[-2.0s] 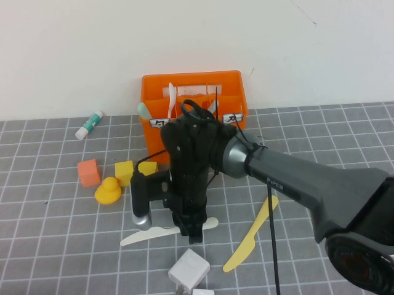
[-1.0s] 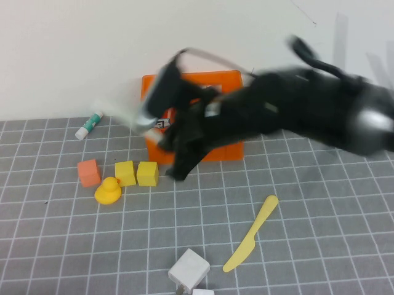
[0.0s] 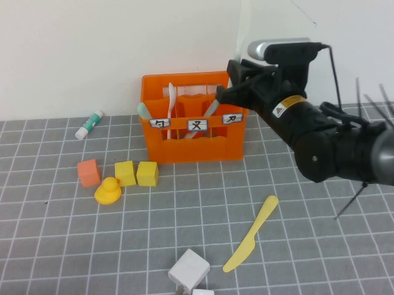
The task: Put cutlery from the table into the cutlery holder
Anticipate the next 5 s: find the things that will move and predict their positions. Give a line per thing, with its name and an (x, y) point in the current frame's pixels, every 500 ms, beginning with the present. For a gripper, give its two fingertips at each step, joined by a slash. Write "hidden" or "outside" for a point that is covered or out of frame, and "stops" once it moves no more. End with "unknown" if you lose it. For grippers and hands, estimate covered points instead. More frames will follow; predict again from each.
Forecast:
white plastic knife: (240, 43) (234, 61) (222, 89) (214, 108) stops
yellow plastic knife: (251, 235) (251, 235) (251, 235) (251, 235) (251, 235) (251, 235) (251, 235) (247, 234) (241, 231) (239, 228) (239, 228)
robot's right gripper: (232, 65)/(241, 64) (225, 90)/(232, 89) (224, 87)/(239, 86) (238, 117)/(252, 104) (285, 223)/(273, 206) (273, 228)/(258, 216) (265, 228)/(250, 218) (259, 226)/(253, 222) (257, 220)/(257, 219) (251, 220)/(250, 218) (256, 225)/(247, 207)

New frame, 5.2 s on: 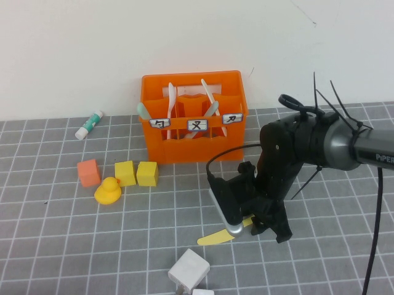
yellow plastic knife: (239, 228) (243, 226) (229, 181) (267, 76) (240, 43) (225, 45) hidden hidden (235, 117) stops
robot's right gripper: (256, 232)/(248, 215) (254, 227)/(252, 221) (237, 189)/(240, 182) (266, 97)/(274, 95) (234, 54)/(241, 53) (231, 74)/(237, 73) (229, 79)/(243, 76) (265, 81)/(266, 81) outside outside outside

